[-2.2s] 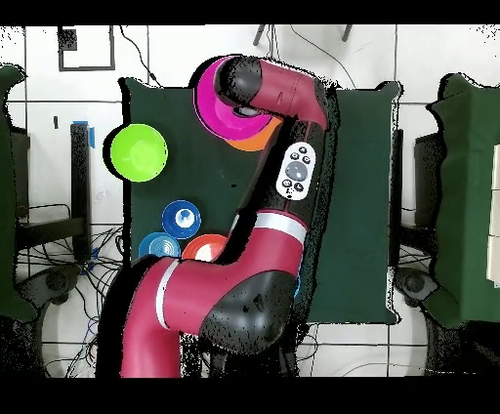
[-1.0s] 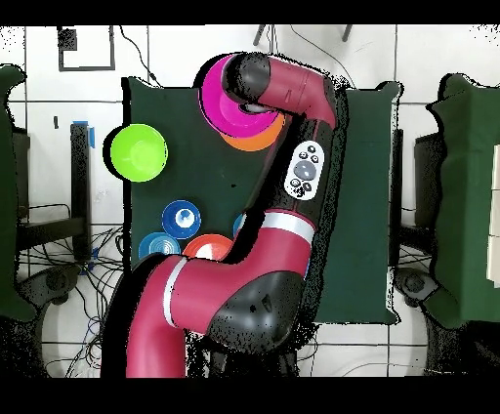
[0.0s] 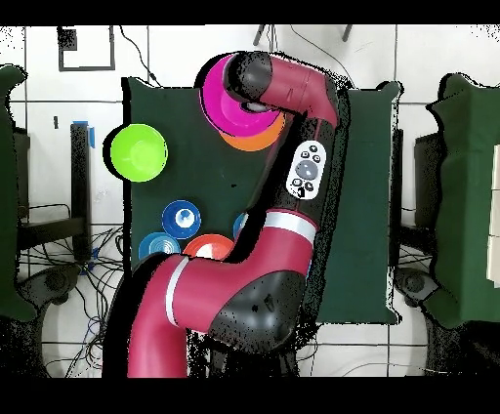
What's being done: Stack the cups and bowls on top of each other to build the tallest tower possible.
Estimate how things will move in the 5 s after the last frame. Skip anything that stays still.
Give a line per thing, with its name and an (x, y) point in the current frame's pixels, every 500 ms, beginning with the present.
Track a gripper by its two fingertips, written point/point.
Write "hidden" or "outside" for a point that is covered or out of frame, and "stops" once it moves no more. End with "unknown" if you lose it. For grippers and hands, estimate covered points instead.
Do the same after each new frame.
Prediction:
gripper: (264, 87)/(264, 87) (270, 84)/(270, 84) (272, 84)/(272, 84) (272, 84)/(272, 84) (272, 84)/(272, 84) (272, 84)/(272, 84) (272, 84)/(272, 84) (270, 84)/(270, 84) (258, 85)/(258, 85) (249, 82)/(249, 82) (256, 86)/(256, 86)

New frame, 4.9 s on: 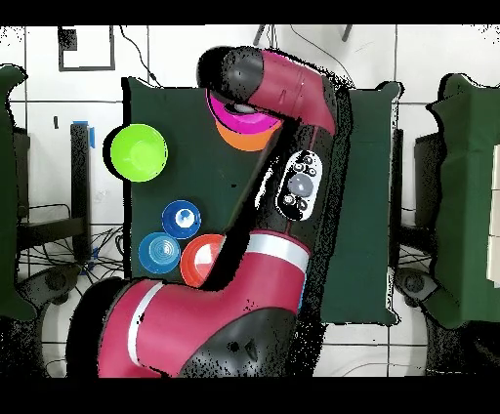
gripper: (256, 86)/(256, 86) (268, 84)/(268, 84) (289, 89)/(289, 89) (328, 112)/(328, 112) (328, 135)/(328, 135) (319, 135)/(319, 135) (313, 131)/(313, 131) (307, 131)/(307, 131) (304, 134)/(304, 134) (292, 133)/(292, 133) (255, 141)/(255, 141)

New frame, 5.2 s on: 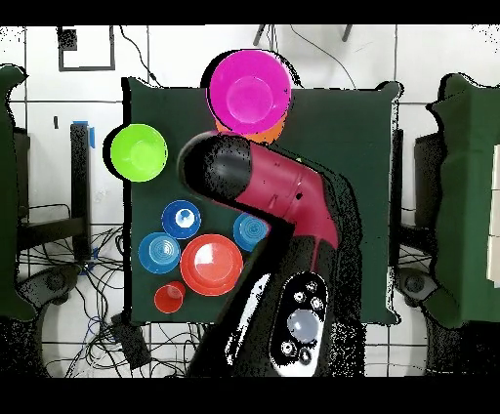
gripper: (245, 146)/(245, 146) (226, 166)/(226, 166) (230, 187)/(230, 187) (220, 205)/(220, 205) (202, 219)/(202, 219) (190, 224)/(190, 224) (179, 233)/(179, 233) (170, 243)/(170, 243) (163, 238)/(178, 247) (158, 247)/(174, 255) (164, 258)/(179, 266)

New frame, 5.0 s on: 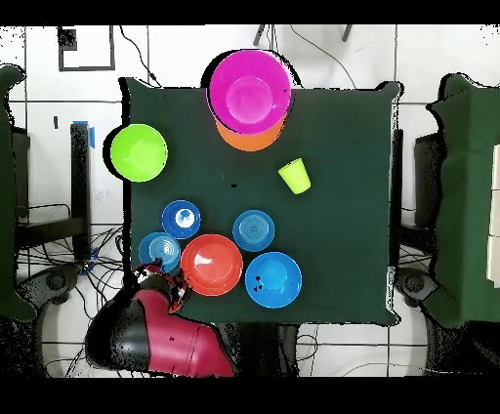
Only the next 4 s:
gripper: (164, 258)/(179, 266) (175, 280)/(189, 289) (183, 272)/(196, 282) (167, 274)/(181, 282) (155, 281)/(169, 288) (152, 286)/(166, 293) (151, 298)/(165, 304) (146, 305)/(160, 312) (143, 311)/(156, 318)

